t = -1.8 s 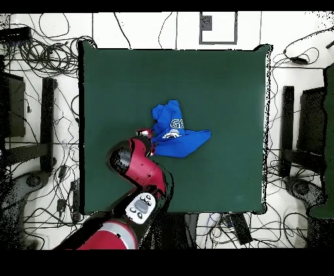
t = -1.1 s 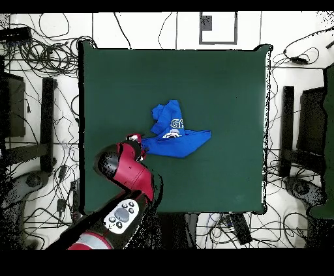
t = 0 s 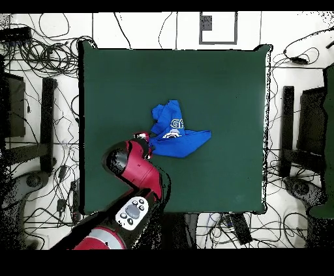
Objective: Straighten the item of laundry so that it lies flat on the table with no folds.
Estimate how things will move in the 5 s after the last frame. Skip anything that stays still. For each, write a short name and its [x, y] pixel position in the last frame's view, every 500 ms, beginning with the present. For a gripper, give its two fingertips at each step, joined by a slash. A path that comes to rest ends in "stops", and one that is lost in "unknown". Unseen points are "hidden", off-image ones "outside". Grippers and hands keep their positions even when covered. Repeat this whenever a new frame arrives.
gripper: [154, 134]/[156, 143] [157, 133]/[159, 143] [157, 133]/[159, 143] [155, 133]/[157, 142] [153, 133]/[155, 142] [154, 132]/[155, 141] [155, 131]/[157, 140] [156, 130]/[158, 139] [156, 130]/[158, 139] [155, 135]/[155, 135] [155, 134]/[155, 134]

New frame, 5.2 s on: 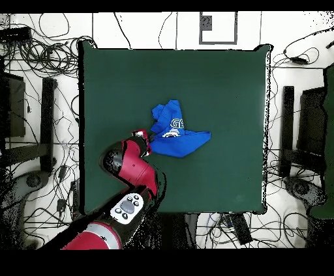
gripper: [155, 134]/[155, 134] [154, 134]/[154, 134] [154, 134]/[154, 134] [153, 129]/[155, 138] [152, 128]/[155, 137] [149, 129]/[152, 138] [141, 130]/[144, 139] [141, 130]/[145, 139] [142, 130]/[145, 139] stops

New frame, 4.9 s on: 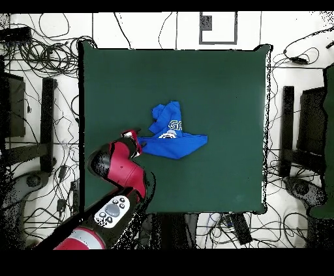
gripper: [144, 130]/[147, 139] [145, 129]/[148, 139] [146, 130]/[149, 139] [146, 130]/[149, 139] [146, 130]/[149, 139] [146, 130]/[149, 139] [145, 131]/[149, 140] [146, 131]/[149, 140] [147, 131]/[151, 140] [152, 134]/[152, 134] [152, 133]/[152, 133]

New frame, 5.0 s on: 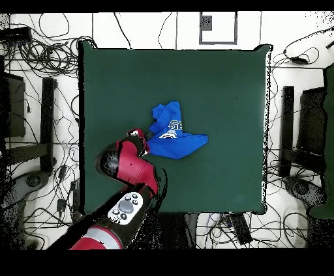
gripper: [152, 133]/[152, 133] [149, 129]/[153, 138] [147, 129]/[151, 138] [140, 128]/[143, 137] [139, 131]/[141, 140] [139, 131]/[141, 141] [140, 131]/[141, 140] [141, 131]/[142, 140] [143, 131]/[144, 140] [143, 131]/[145, 140] [146, 128]/[147, 138]

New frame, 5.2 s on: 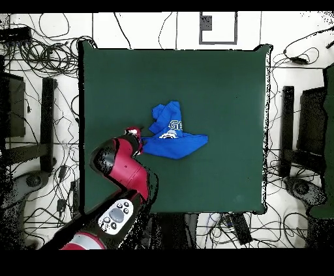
gripper: [147, 128]/[148, 137] [147, 128]/[149, 138] [148, 128]/[149, 138] [148, 129]/[149, 138] [152, 129]/[153, 138] [151, 129]/[152, 138] [149, 130]/[150, 139] [148, 130]/[150, 139] [148, 130]/[150, 139] [148, 135]/[148, 135] [146, 137]/[146, 137]

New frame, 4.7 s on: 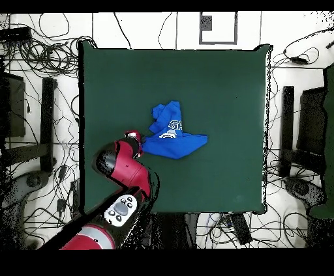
gripper: [146, 136]/[146, 136] [146, 137]/[146, 137] [145, 137]/[145, 137] [139, 150]/[139, 150] [142, 154]/[142, 154] [160, 143]/[162, 154] [163, 145]/[166, 155] [159, 146]/[163, 156] [155, 144]/[158, 154] [146, 143]/[149, 154] [145, 139]/[147, 150]

